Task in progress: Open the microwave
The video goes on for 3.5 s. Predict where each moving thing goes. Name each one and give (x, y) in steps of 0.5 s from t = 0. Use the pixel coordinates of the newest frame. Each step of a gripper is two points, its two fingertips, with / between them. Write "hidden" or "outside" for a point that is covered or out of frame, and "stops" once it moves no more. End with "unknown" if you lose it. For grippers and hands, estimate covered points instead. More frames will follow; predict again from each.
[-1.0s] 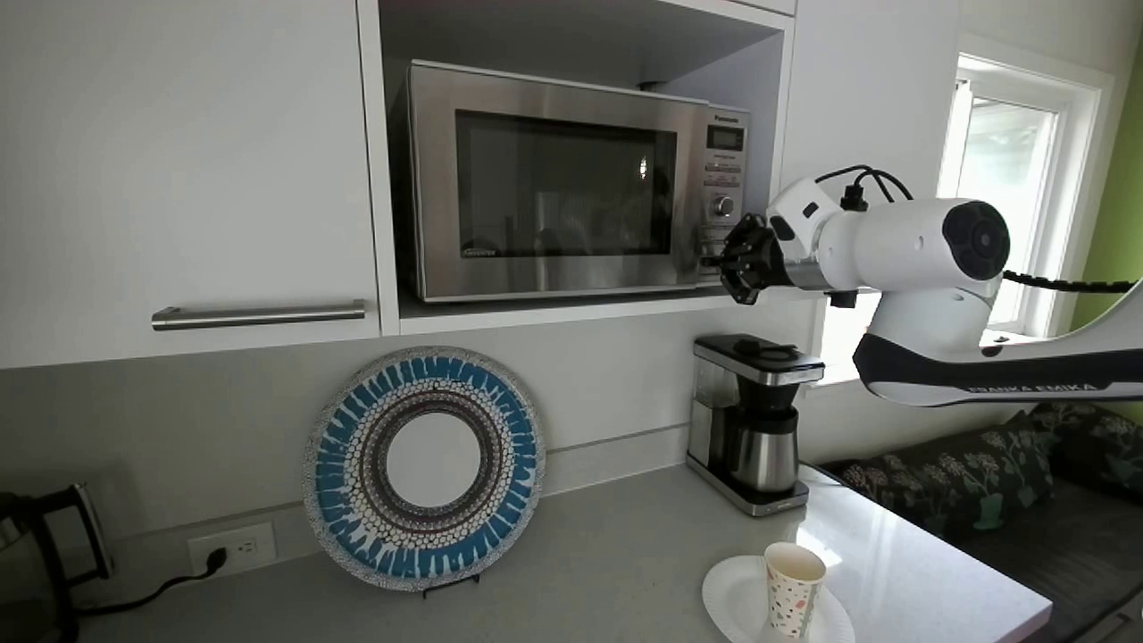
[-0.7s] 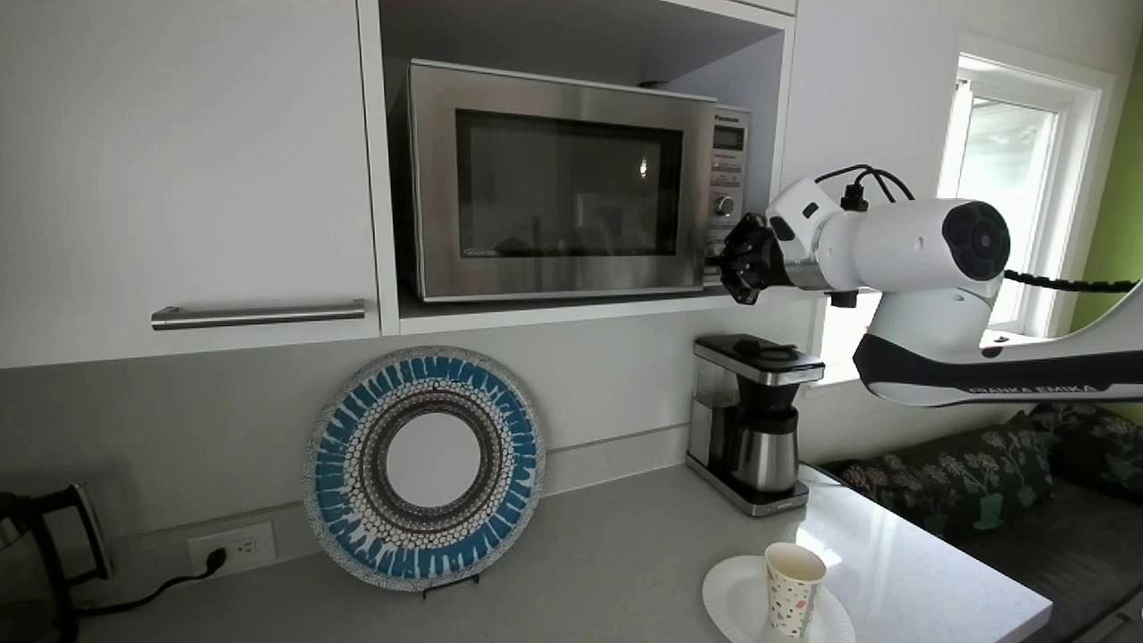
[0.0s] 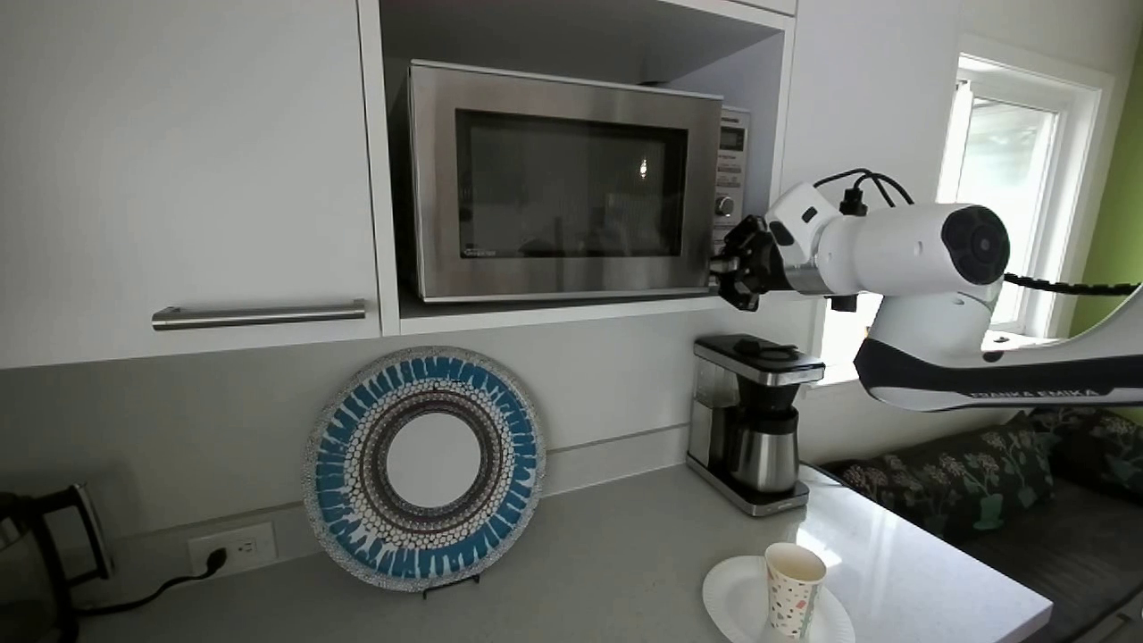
gripper: (708, 262)/(707, 276) (718, 273)/(718, 286) (728, 281)/(728, 294) (780, 262)/(780, 274) (772, 269)/(772, 279) (760, 267)/(759, 275) (767, 257)/(765, 265) (825, 255)/(824, 261)

